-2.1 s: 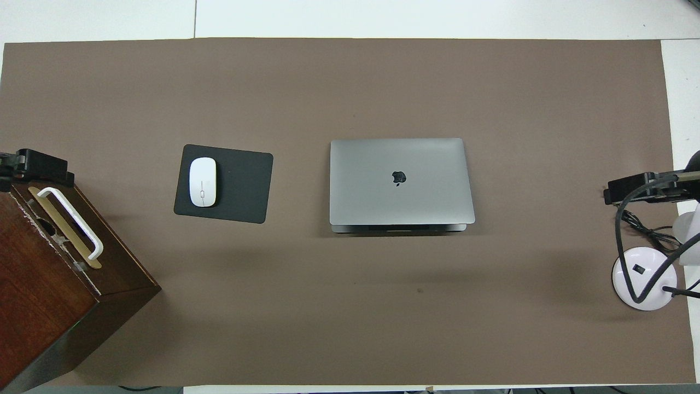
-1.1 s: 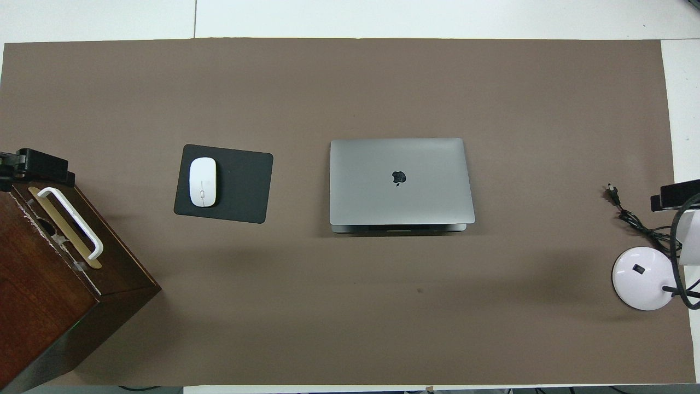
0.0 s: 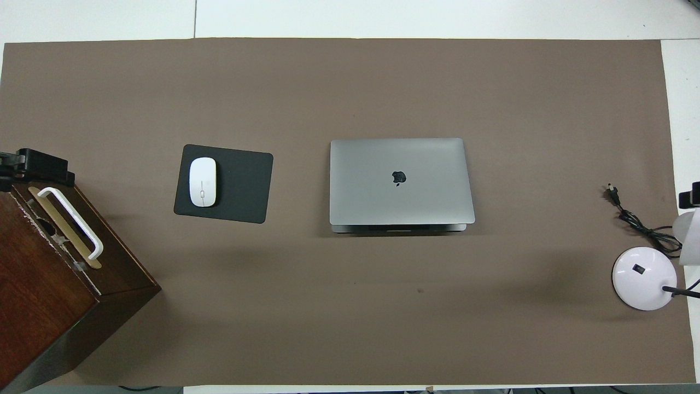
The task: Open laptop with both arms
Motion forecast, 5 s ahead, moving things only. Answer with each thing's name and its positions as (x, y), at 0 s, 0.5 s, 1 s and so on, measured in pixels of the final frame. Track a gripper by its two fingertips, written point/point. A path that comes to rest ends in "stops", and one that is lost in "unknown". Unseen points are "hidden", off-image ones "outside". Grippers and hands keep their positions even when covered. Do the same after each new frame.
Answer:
robot's left gripper: (68, 180)/(9, 185) (72, 183)/(14, 187) (71, 181)/(13, 185) (60, 179)/(45, 181) (84, 167)/(84, 167) (146, 170)/(145, 170) (194, 193)/(193, 193) (250, 218)/(249, 218) (295, 238)/(295, 238) (321, 250)/(321, 250) (332, 250)/(331, 250)
robot's right gripper: outside/(688, 195) outside/(676, 181) (672, 175)/(660, 173) (674, 166)/(622, 161) (633, 161)/(583, 150) (581, 165)/(540, 145) (533, 181)/(503, 150) (497, 193)/(473, 158) (462, 202)/(440, 168) (439, 212)/(419, 179) (423, 222)/(405, 188)

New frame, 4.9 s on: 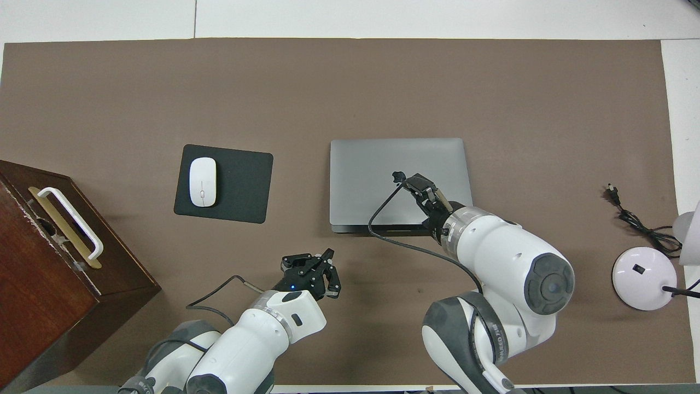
robot's left gripper: (332, 251)/(331, 251) (334, 251)/(334, 251) (340, 238)/(340, 238) (339, 229)/(339, 229) (344, 224)/(343, 223) (342, 220)/(341, 219) stops
robot's right gripper: (425, 218)/(407, 185) (428, 230)/(410, 199) (427, 237)/(409, 206) (428, 237)/(410, 206) (432, 234)/(415, 202) (434, 229)/(418, 197) (432, 226)/(416, 194) (431, 224)/(415, 192) (429, 219)/(412, 187) (429, 212)/(414, 179) (427, 186)/(413, 151)

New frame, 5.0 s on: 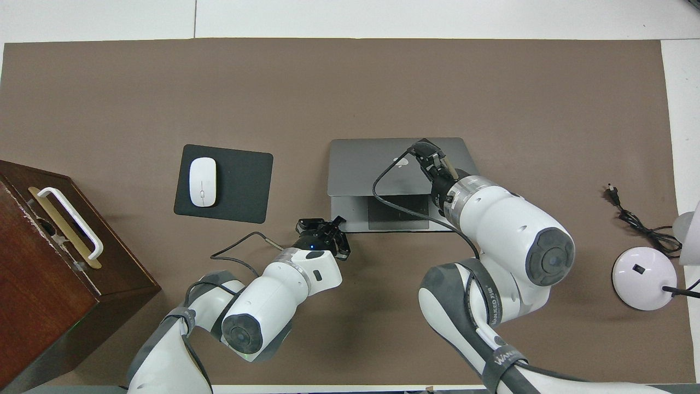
silver laptop: (401, 185) (401, 185) (400, 183) (401, 175) (402, 166) stops
robot's left gripper: (341, 218)/(340, 218) (341, 218)/(340, 218) (341, 218)/(340, 218) (341, 218)/(340, 218) (341, 218)/(340, 218) (341, 218)/(340, 218) (341, 218)/(340, 218) (341, 216)/(340, 216) (342, 209)/(342, 208) (343, 205)/(342, 204) (337, 197)/(337, 197)
robot's right gripper: (427, 184)/(412, 149) (419, 164)/(404, 127) (415, 147)/(400, 108) (418, 119)/(405, 77) (426, 103)/(411, 60) (425, 106)/(410, 63) (427, 100)/(409, 55) (449, 98)/(426, 54) (490, 107)/(455, 69) (579, 123)/(526, 107) (646, 114)/(587, 124)

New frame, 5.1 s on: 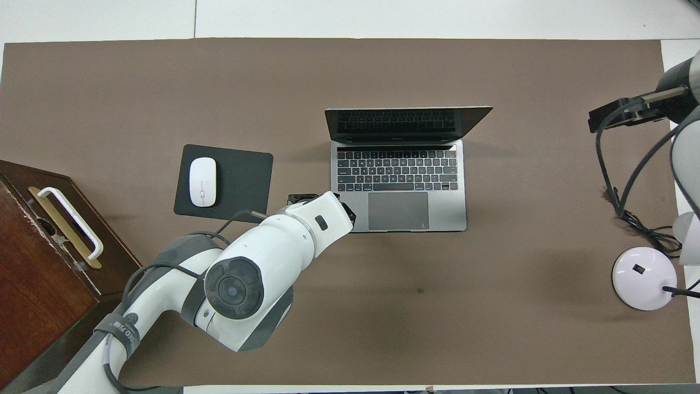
robot's left gripper: (337, 196)/(336, 196) (303, 182)/(302, 182) (226, 172)/(226, 172) (146, 170)/(131, 168) (90, 172)/(32, 174) (46, 171)/outside (28, 162)/outside (68, 152)/(7, 156) (79, 165)/(20, 168) stops
robot's right gripper: (661, 113)/(602, 127) (674, 143)/(616, 147) (679, 153)/(622, 149) (687, 173)/(628, 167) (668, 177)/(611, 171) (664, 177)/(607, 171) (652, 176)/(595, 171) (655, 179)/(599, 173) (656, 172)/(600, 166) (660, 172)/(604, 166) (666, 171)/(609, 164)

